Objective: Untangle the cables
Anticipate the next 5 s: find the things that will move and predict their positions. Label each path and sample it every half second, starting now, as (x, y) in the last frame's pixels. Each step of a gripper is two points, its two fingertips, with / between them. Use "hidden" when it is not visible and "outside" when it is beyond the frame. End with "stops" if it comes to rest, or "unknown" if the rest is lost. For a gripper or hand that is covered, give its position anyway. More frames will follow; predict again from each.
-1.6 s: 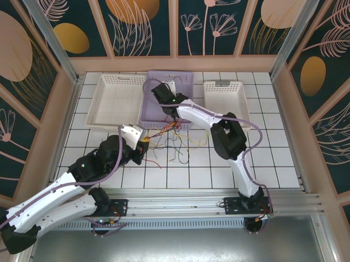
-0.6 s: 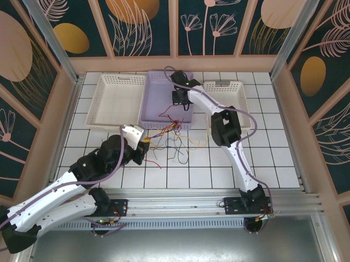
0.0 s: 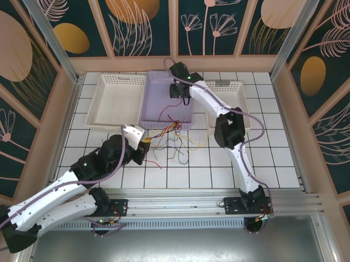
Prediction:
black cable: (171, 142) (174, 141) (177, 139) (178, 139) (184, 135) (198, 124) (216, 108) (243, 91) (263, 75) (238, 79) (245, 91)
red cable: (164, 133) (167, 133) (171, 132) (174, 131) (170, 129) (162, 127) (159, 126) (159, 124) (161, 122) stops
red cable: (160, 138) (165, 138) (169, 138) (173, 138) (169, 136) (159, 134) (155, 134) stops
yellow cable: (180, 137) (182, 135) (184, 133) (186, 130) (183, 130) (176, 132) (171, 138) (169, 137) (168, 134) stops
black cable: (176, 142) (181, 141) (185, 139) (186, 137) (183, 137) (176, 137) (168, 140) (165, 141) stops
yellow cable: (164, 137) (166, 136) (168, 135) (171, 134) (168, 132) (159, 129) (155, 131) stops
robot's left gripper: (149, 140)/(149, 141) (151, 142)/(151, 142) (162, 142)/(162, 142) (167, 143)/(167, 143) (165, 142)/(165, 142) (146, 136)/(147, 136) (137, 138)/(137, 138) (139, 140)/(139, 140) stops
robot's right gripper: (175, 94)/(184, 93) (180, 89)/(193, 88) (181, 137)/(188, 133) (179, 143)/(185, 139) (182, 135)/(182, 135) (237, 116)/(237, 116) (263, 103)/(263, 103) (289, 76)/(289, 76) (282, 62)/(282, 62) (265, 61)/(265, 61) (253, 65)/(253, 65)

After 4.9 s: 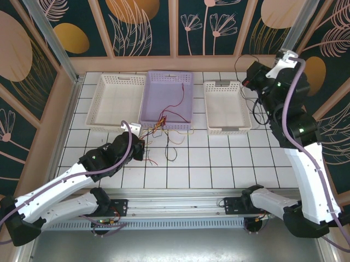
black cable: (247, 88) (237, 98) (228, 107) (221, 110) (218, 109) (219, 107) stops
red cable: (161, 122) (162, 123) (162, 123) (163, 123) (164, 125) (168, 127) (170, 129) (171, 130) (172, 131) (178, 131) (184, 132)
red cable: (155, 133) (156, 133) (156, 133) (157, 134) (159, 135) (165, 136) (169, 137) (170, 138) (170, 140) (172, 140) (178, 138)
yellow cable: (168, 134) (168, 134) (169, 134) (170, 135) (174, 134) (179, 132) (183, 129) (186, 127) (189, 127) (196, 125) (204, 125)
black cable: (164, 141) (165, 142) (165, 142) (166, 142) (169, 142) (176, 138) (181, 136) (183, 137) (184, 138) (188, 137) (195, 136)
yellow cable: (154, 131) (154, 131) (155, 132) (156, 132) (158, 133) (164, 134) (168, 136) (169, 138) (169, 140) (171, 141) (176, 141)
robot's left gripper: (141, 140)/(141, 140) (141, 141)/(142, 141) (142, 141)/(142, 141) (143, 141)/(143, 141) (145, 142)/(145, 142) (157, 141)/(158, 141) (164, 141)/(164, 141) (163, 145)/(163, 145) (164, 147)/(164, 147) (162, 149)/(162, 149) (159, 147)/(159, 147)
robot's right gripper: (255, 63)/(255, 63) (255, 68)/(255, 68) (239, 90)/(239, 90) (235, 99)/(239, 102) (234, 96)/(240, 100) (188, 127)/(195, 127) (181, 144)/(189, 144) (189, 129)/(197, 132) (191, 125)/(193, 126) (212, 117)/(212, 117) (222, 118)/(222, 118)

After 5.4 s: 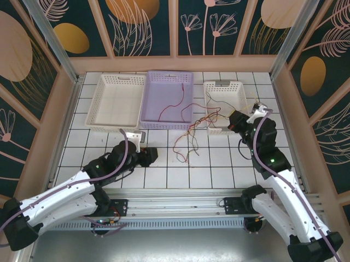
red cable: (192, 126) (188, 130) (184, 133) (180, 136) (177, 138) (175, 135) (160, 128) (137, 121) (116, 93) (122, 77) (152, 79)
red cable: (189, 133) (186, 137) (183, 141) (180, 145) (175, 144) (175, 140) (179, 138) (184, 137) (187, 139) (187, 139) (183, 139)
yellow cable: (213, 117) (210, 119) (207, 121) (204, 123) (205, 126) (209, 124) (214, 124) (217, 126) (219, 128) (219, 129) (215, 129)
black cable: (199, 131) (194, 135) (190, 138) (185, 142) (182, 142) (183, 141) (189, 140) (196, 141) (199, 144) (200, 145) (196, 146)
yellow cable: (190, 138) (187, 142) (185, 146) (182, 150) (178, 148) (178, 145) (184, 143) (187, 142) (187, 142) (187, 142) (183, 143)
robot's left gripper: (151, 149)/(157, 150) (160, 145)/(170, 148) (171, 146)/(179, 151) (175, 150)/(175, 151) (170, 150)/(170, 150) (160, 150)/(160, 150) (129, 134)/(129, 134) (93, 122)/(93, 122) (91, 98)/(91, 98) (82, 72)/(82, 72) (134, 58)/(134, 58)
robot's right gripper: (233, 111)/(233, 111) (220, 109)/(220, 109) (212, 113)/(212, 113) (211, 114)/(211, 114) (217, 111)/(217, 111) (234, 112)/(234, 112) (243, 113)/(243, 113) (249, 118)/(249, 118) (248, 122)/(248, 122) (247, 122)/(247, 122) (242, 120)/(242, 120)

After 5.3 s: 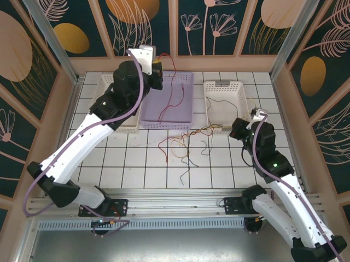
red cable: (172, 82) (176, 90) (180, 98) (182, 99) (184, 102) stops
red cable: (180, 139) (178, 140) (176, 140) (176, 140) (176, 140) (176, 140) (177, 141) (185, 146) (193, 150) (189, 147) (182, 141)
yellow cable: (212, 128) (210, 129) (207, 129) (207, 129) (207, 129) (207, 129) (208, 128) (212, 124) (217, 119) (211, 113) (200, 105)
black cable: (194, 147) (192, 147) (189, 147) (189, 147) (189, 147) (189, 147) (190, 147) (194, 145) (199, 143) (193, 141) (184, 139)
yellow cable: (181, 144) (179, 145) (177, 146) (177, 146) (177, 146) (177, 146) (178, 146) (185, 151) (192, 155) (188, 153) (180, 150)
robot's left gripper: (157, 61)/(157, 61) (165, 77)/(165, 77) (171, 100)/(171, 100) (168, 111)/(168, 111) (167, 110)/(173, 110) (163, 99)/(176, 99) (165, 126)/(180, 127) (148, 153)/(162, 153) (141, 156)/(155, 157) (155, 157)/(166, 162) (162, 158)/(170, 166)
robot's right gripper: (237, 119)/(237, 119) (230, 120)/(230, 120) (230, 120)/(230, 120) (230, 120)/(230, 120) (229, 120)/(229, 120) (230, 119)/(230, 119) (227, 118)/(227, 118) (225, 115)/(225, 115) (230, 105)/(230, 105) (220, 97)/(220, 97) (210, 89)/(210, 89)

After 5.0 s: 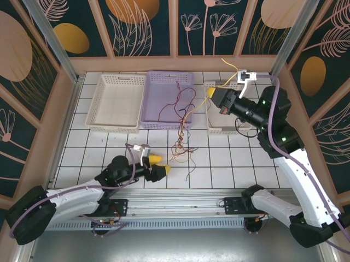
red cable: (182, 141) (177, 147) (179, 147) (177, 146) (178, 148) (176, 151) (173, 152) (166, 151) (150, 144) (129, 135) (116, 133)
yellow cable: (200, 105) (200, 102) (200, 100) (199, 99) (197, 102) (195, 105) (193, 107) (191, 110) (194, 116) (200, 125) (200, 130)
black cable: (184, 139) (177, 138) (176, 134) (173, 133) (174, 136) (172, 139) (171, 140) (165, 139) (156, 136) (145, 137) (142, 135)
yellow cable: (180, 150) (178, 154) (183, 152) (182, 152) (182, 152) (179, 155) (176, 156) (171, 156) (162, 145) (154, 131) (155, 132)
robot's left gripper: (162, 158)/(170, 167) (162, 156)/(171, 165) (166, 155)/(174, 164) (167, 153)/(174, 163) (164, 137)/(170, 146) (163, 136)/(171, 142) (162, 135)/(168, 139) (164, 137)/(165, 137) (148, 132)/(148, 132) (122, 126)/(122, 126) (103, 121)/(103, 121)
robot's right gripper: (210, 89)/(210, 89) (209, 85)/(209, 85) (207, 83)/(207, 83) (207, 81)/(207, 81) (203, 88)/(203, 88) (201, 90)/(201, 90) (198, 93)/(198, 93) (197, 94)/(197, 94) (214, 99)/(214, 99) (240, 111)/(240, 111) (251, 119)/(251, 119)

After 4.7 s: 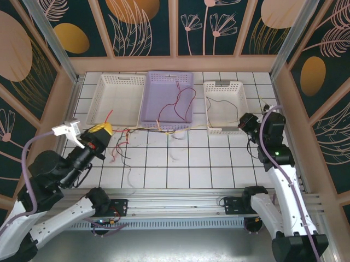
red cable: (118, 135) (115, 132) (133, 127) (147, 131) (152, 135) (155, 135) (158, 134) (160, 134) (161, 134) (154, 132) (146, 131)
yellow cable: (199, 127) (201, 133) (192, 146) (181, 143) (175, 143) (180, 149) (190, 157) (196, 160) (198, 160) (205, 157) (212, 158)
black cable: (139, 137) (143, 133) (149, 133) (160, 139) (163, 139) (165, 140) (168, 142) (170, 144) (171, 143) (185, 130) (204, 114)
yellow cable: (150, 131) (159, 133) (157, 146) (157, 149) (155, 149) (159, 149) (164, 149) (168, 151) (169, 151) (177, 142) (183, 133)
robot's left gripper: (109, 123)/(109, 123) (107, 118)/(107, 118) (137, 112)/(137, 112) (155, 115)/(155, 115) (160, 116)/(160, 116) (161, 116)/(161, 116) (162, 118)/(162, 118) (164, 117)/(164, 117) (165, 117)/(165, 117) (158, 117)/(158, 117) (145, 116)/(145, 116)
robot's right gripper: (244, 116)/(244, 116) (251, 127)/(251, 127) (224, 135)/(224, 135) (198, 132)/(205, 131) (179, 135)/(188, 129) (184, 133)/(202, 124) (193, 130)/(214, 123) (181, 139)/(197, 128) (180, 130)/(190, 124) (210, 111)/(210, 111) (243, 103)/(243, 103)

